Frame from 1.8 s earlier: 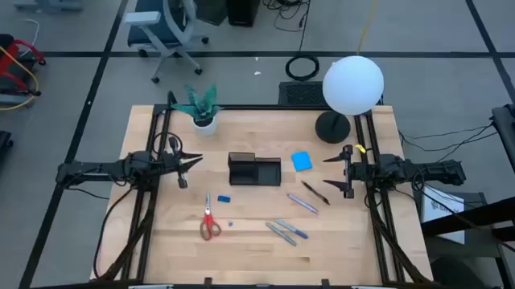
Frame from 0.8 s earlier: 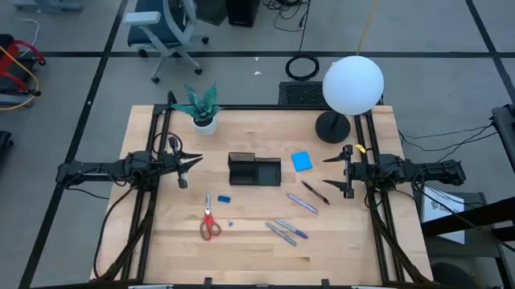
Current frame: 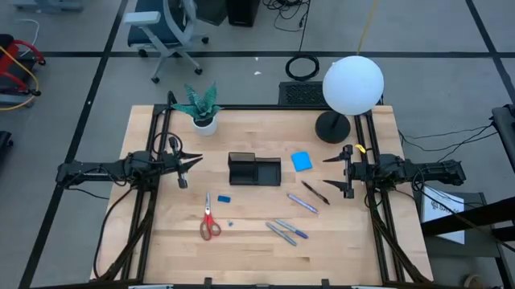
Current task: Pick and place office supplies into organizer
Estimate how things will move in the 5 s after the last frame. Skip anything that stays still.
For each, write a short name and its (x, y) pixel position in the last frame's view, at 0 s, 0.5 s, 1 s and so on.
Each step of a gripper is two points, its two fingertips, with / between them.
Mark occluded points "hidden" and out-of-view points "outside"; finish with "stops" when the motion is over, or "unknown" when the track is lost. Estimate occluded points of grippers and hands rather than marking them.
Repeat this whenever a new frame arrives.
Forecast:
robot's right gripper: (323, 181)/(322, 164) (323, 181)/(322, 164) (323, 181)/(322, 163) (323, 181)/(322, 164) (323, 181)/(322, 163) (323, 181)/(322, 164) (323, 181)/(322, 164) (323, 181)/(322, 163) (323, 181)/(322, 164) (323, 181)/(322, 163) (330, 169)/(332, 150)

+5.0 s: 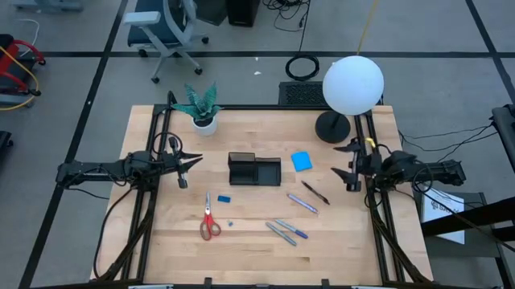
robot's right gripper: (330, 169)/(332, 150) (337, 157)/(338, 141) (338, 156)/(338, 141) (357, 160)/(352, 141) (348, 148)/(345, 125) (329, 139)/(330, 116) (319, 145)/(320, 126) (306, 152)/(313, 135) (310, 176)/(321, 162) (318, 181)/(328, 167) (314, 186)/(323, 172)

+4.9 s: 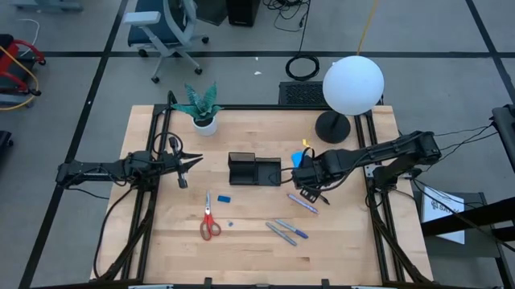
robot's right gripper: (314, 185)/(323, 171) (311, 194)/(319, 181) (307, 196)/(315, 183) (308, 198)/(316, 186) (312, 197)/(320, 186) (312, 197)/(320, 185) (312, 197)/(319, 185) (311, 196)/(319, 184) (315, 194)/(324, 183) (317, 193)/(323, 185) (316, 190)/(318, 186)

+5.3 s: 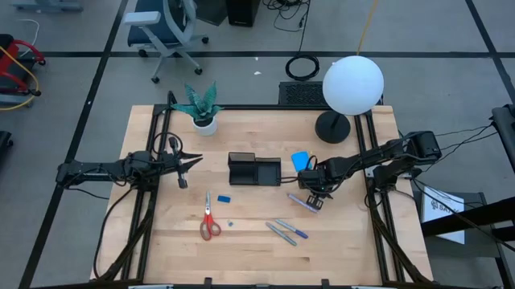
black pen: (317, 190) (315, 190) (291, 184) (266, 177) (256, 171) (254, 168) stops
robot's left gripper: (203, 156)/(203, 159) (203, 156)/(203, 159) (203, 156)/(203, 159) (203, 156)/(203, 159) (203, 156)/(203, 159) (203, 156)/(203, 159) (202, 155)/(203, 158) (200, 153)/(200, 156) (200, 151)/(201, 157) (200, 148)/(200, 159) (216, 156)/(216, 167)
robot's right gripper: (317, 189)/(317, 188) (315, 191)/(315, 190) (303, 188)/(303, 188) (271, 185)/(271, 184) (252, 172)/(252, 171) (253, 167)/(253, 166) stops

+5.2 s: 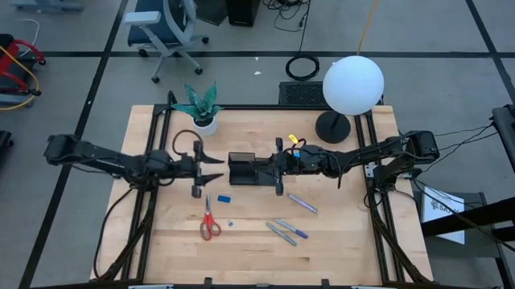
black pen: (253, 166) (253, 168) (253, 168) (253, 169) (253, 169) (254, 169) (254, 170) (254, 170) (253, 171) (248, 173) (244, 175)
robot's left gripper: (225, 162)/(225, 174) (242, 160)/(242, 172) (244, 158)/(245, 171) (250, 158)/(251, 170) (253, 159)/(254, 171) (264, 161)/(265, 173) (261, 165)/(262, 172) (261, 168)/(261, 171) (257, 167)/(257, 169) (251, 166)/(251, 168) (252, 166)/(252, 167)
robot's right gripper: (252, 167)/(252, 166) (252, 169)/(252, 168) (252, 171)/(252, 170) (252, 171)/(252, 170) (252, 171)/(252, 170) (252, 172)/(252, 171) (252, 173)/(252, 171) (252, 173)/(252, 171) (253, 177)/(253, 169) (258, 179)/(258, 169) (262, 184)/(259, 181)

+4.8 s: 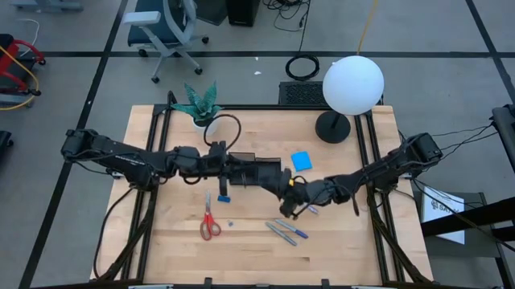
black pen: (244, 173) (245, 178) (254, 178) (255, 178) (256, 179) (259, 174) (263, 170) (267, 162) (262, 158) (259, 153) (249, 159)
robot's left gripper: (252, 164)/(252, 166) (254, 168)/(254, 169) (262, 168)/(262, 170) (264, 175)/(264, 176) (264, 176)/(264, 177) (263, 178)/(263, 181) (262, 168)/(261, 177) (246, 158)/(246, 169) (233, 151)/(236, 163) stops
robot's right gripper: (261, 185)/(260, 179) (261, 183)/(258, 185) (255, 193)/(252, 196) (250, 191)/(248, 195) (250, 195)/(249, 196) (250, 198)/(250, 198) (255, 184)/(255, 184) (260, 170)/(260, 170) (255, 156)/(255, 155) (254, 148)/(254, 147) (244, 156)/(244, 155)

